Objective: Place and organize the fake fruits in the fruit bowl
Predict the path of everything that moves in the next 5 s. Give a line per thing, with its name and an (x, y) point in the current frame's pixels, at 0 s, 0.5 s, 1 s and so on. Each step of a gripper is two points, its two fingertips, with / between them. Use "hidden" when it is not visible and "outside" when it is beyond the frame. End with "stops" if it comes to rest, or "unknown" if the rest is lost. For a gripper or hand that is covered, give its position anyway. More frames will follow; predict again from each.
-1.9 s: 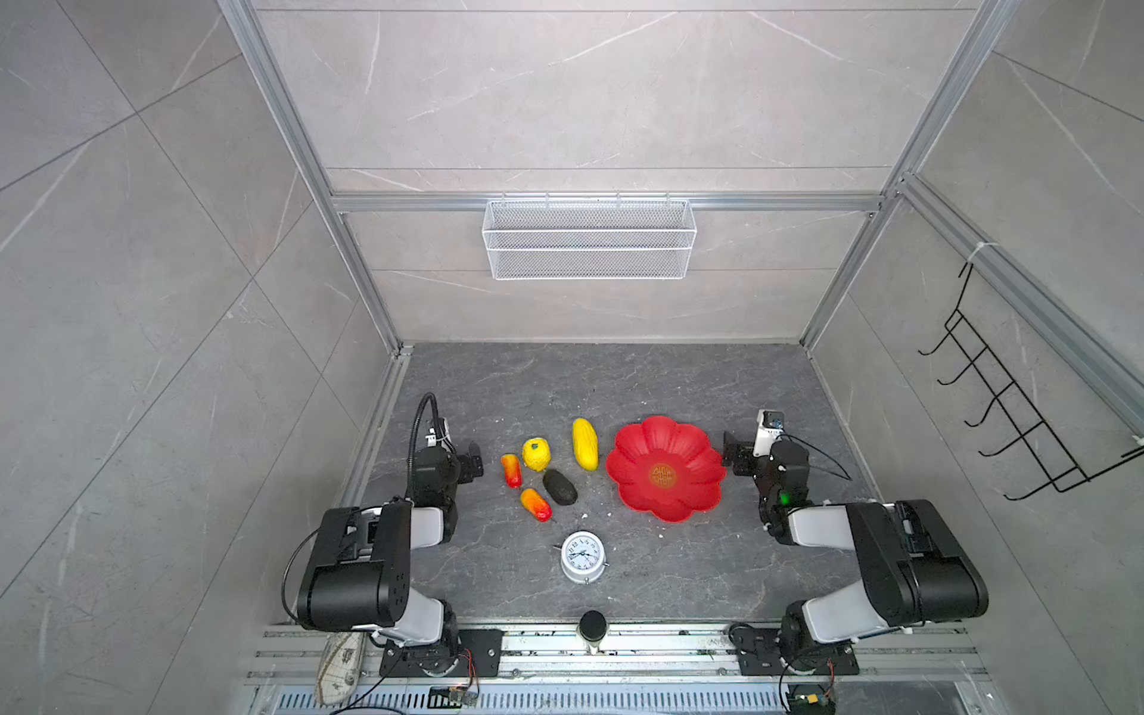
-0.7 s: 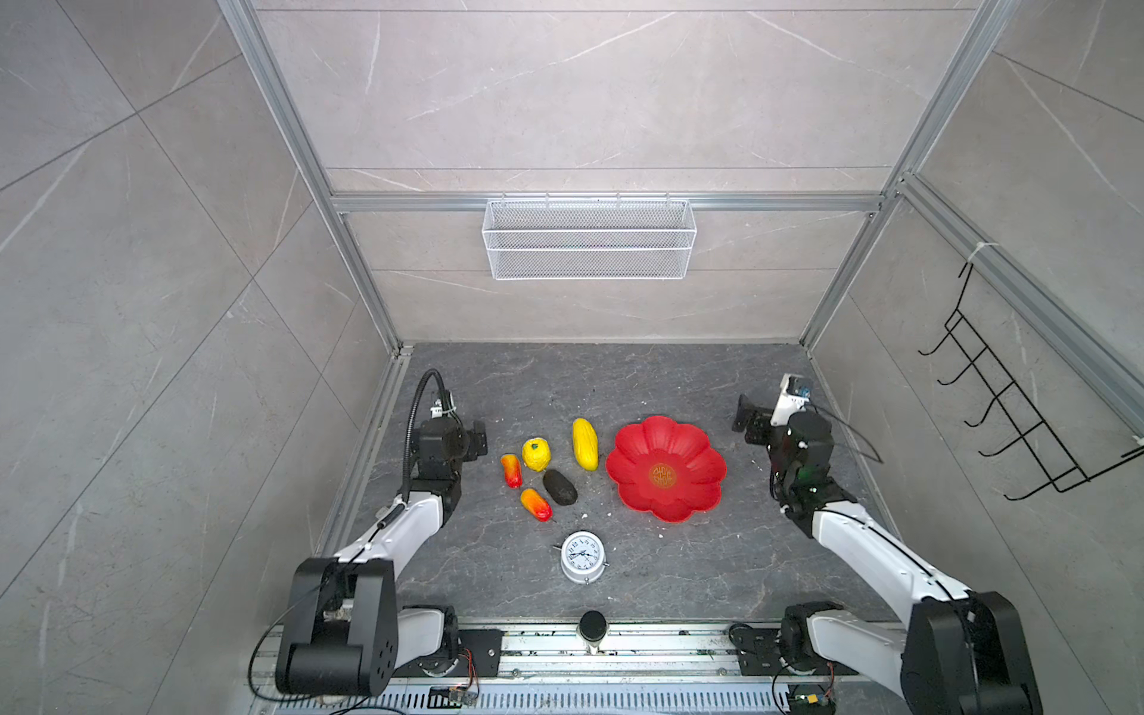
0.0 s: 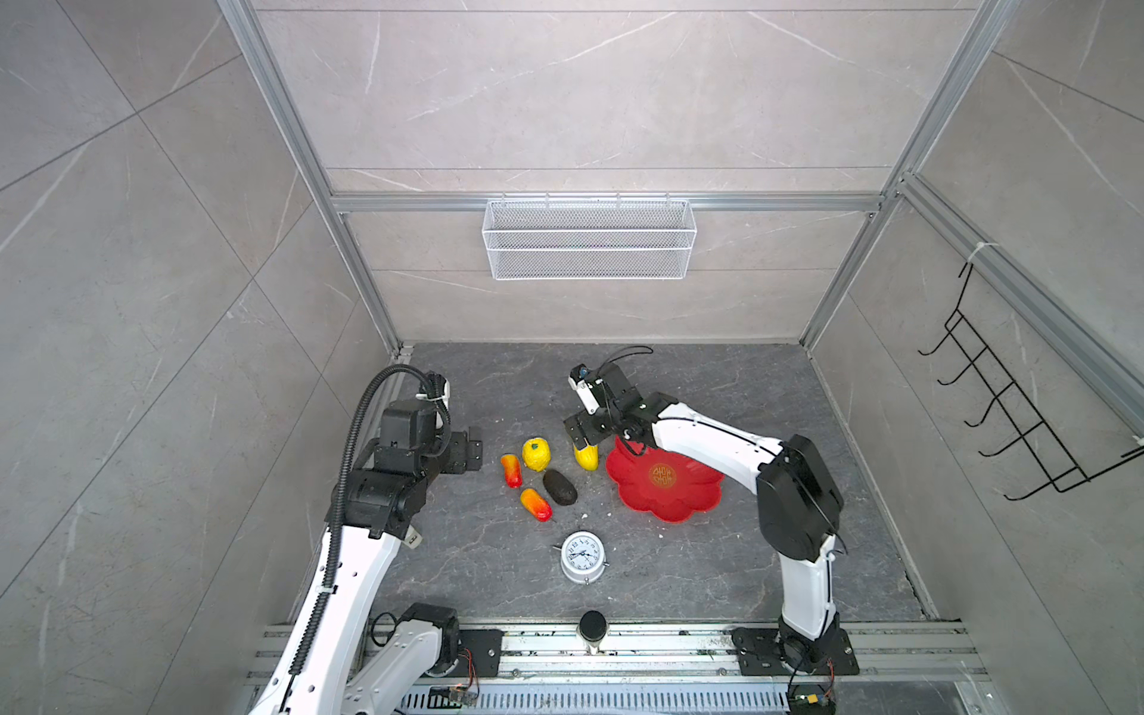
long yellow fruit: (584, 443) (584, 443) (583, 437) (674, 418) (685, 439) (683, 455) (683, 458) (683, 458) hidden hidden hidden
yellow apple: (536, 454) (536, 454) (536, 454) (536, 454) (536, 454) (536, 454) (536, 454) (536, 454) (542, 452) (547, 452) (596, 453)
right gripper: (567, 425)/(579, 450) (563, 434)/(576, 458) (566, 431)/(577, 450) (663, 414)/(669, 430) (671, 431)/(677, 449) (667, 442)/(674, 462) (601, 410)/(615, 435) (524, 433)/(538, 454) (524, 442)/(536, 461) (531, 440)/(542, 459) (581, 441)/(592, 461)

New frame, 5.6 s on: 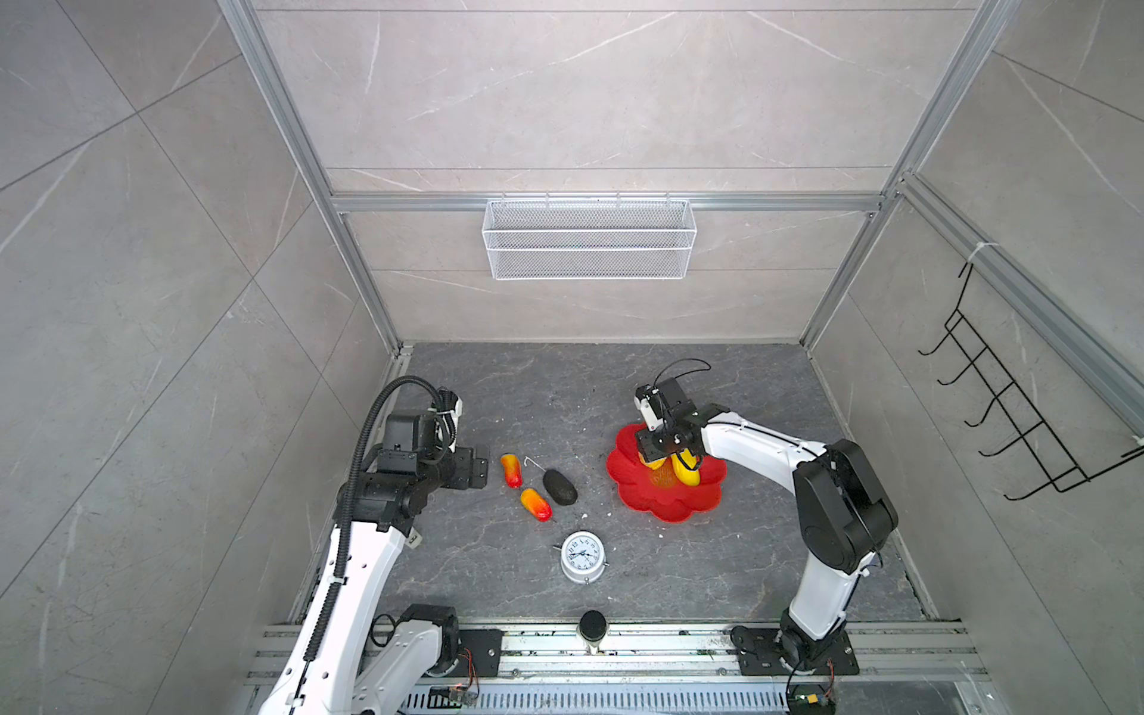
dark avocado: (560, 486) (560, 486) (560, 486) (560, 486) (573, 478) (630, 448) (671, 478) stops
right gripper: (638, 443)/(649, 463) (615, 441)/(630, 464) (578, 461)/(595, 484) (549, 477)/(567, 500) (563, 471)/(578, 491) (623, 442)/(637, 463) (662, 473)/(676, 494) (655, 479)/(670, 501) (614, 462)/(633, 486) (556, 478)/(579, 500) (547, 481)/(568, 503)

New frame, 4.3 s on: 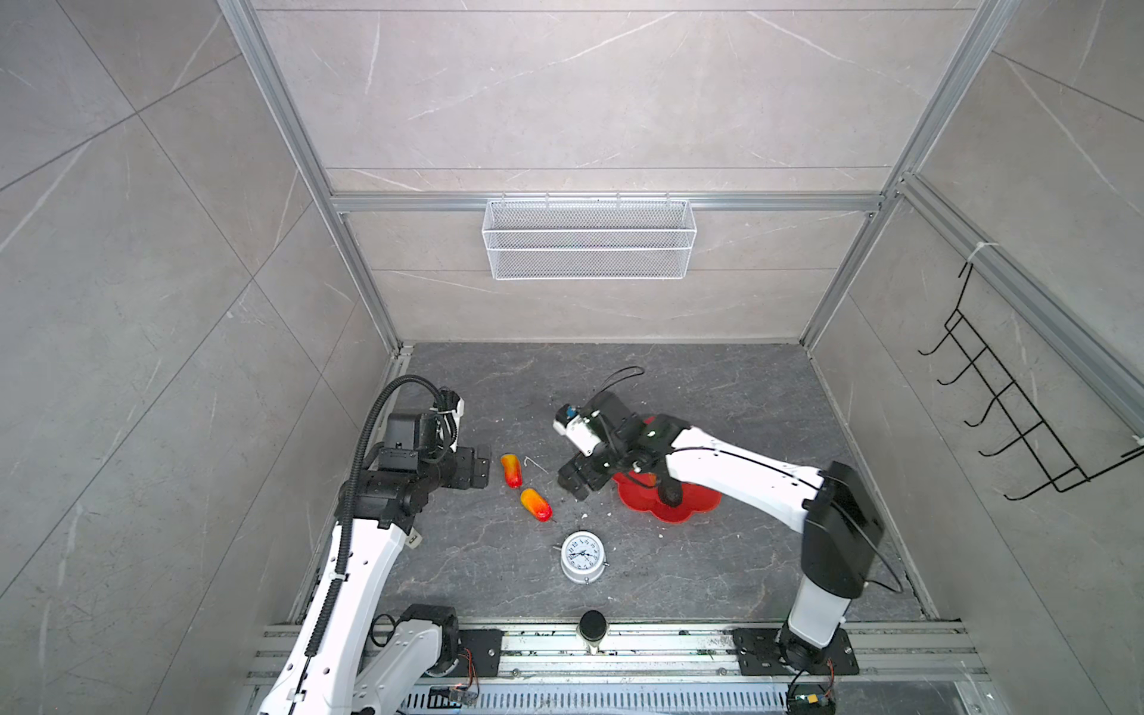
red-orange mango: (534, 504) (534, 503) (534, 501) (534, 500) (534, 500) (543, 489) (595, 468) (633, 458) (634, 467) hidden hidden
right gripper: (560, 477)/(583, 499) (550, 480)/(572, 502) (541, 483)/(562, 504) (531, 484)/(553, 506) (526, 500)/(545, 517) (536, 493)/(553, 510) (588, 472)/(604, 491) (624, 462)/(638, 482) (621, 469)/(634, 490) (566, 470)/(579, 492) (502, 469)/(516, 492)

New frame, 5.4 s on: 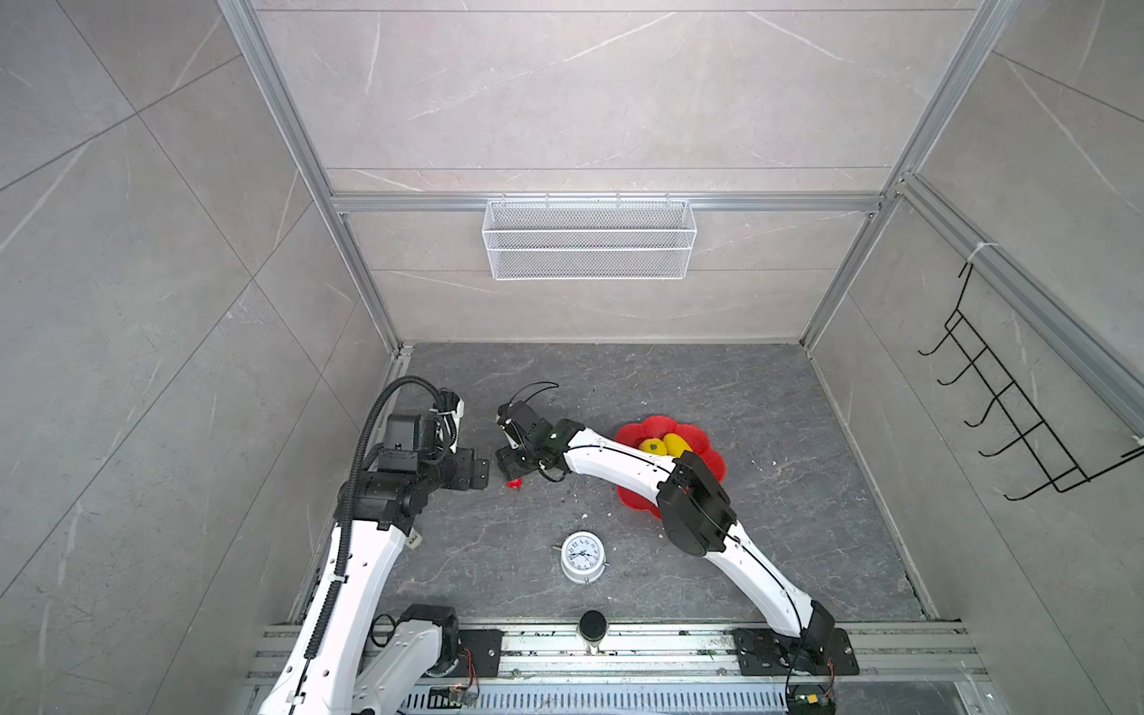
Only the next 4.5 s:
red-orange mango: (511, 472) (517, 470) hidden (650, 490) stops
left gripper: (488, 484)/(490, 459) (488, 484)/(490, 459) (488, 484)/(490, 459) (489, 482)/(490, 457) (491, 472)/(493, 445) (495, 462)/(496, 436) (489, 467)/(488, 444) (482, 475)/(480, 457) stops
right gripper: (499, 459)/(511, 481) (515, 464)/(528, 483) (585, 467)/(600, 488) (646, 476)/(662, 497) (677, 433)/(690, 459) (717, 403)/(724, 432) (738, 418)/(737, 446) (729, 434)/(729, 461) (729, 447)/(727, 470) (729, 443)/(727, 467)

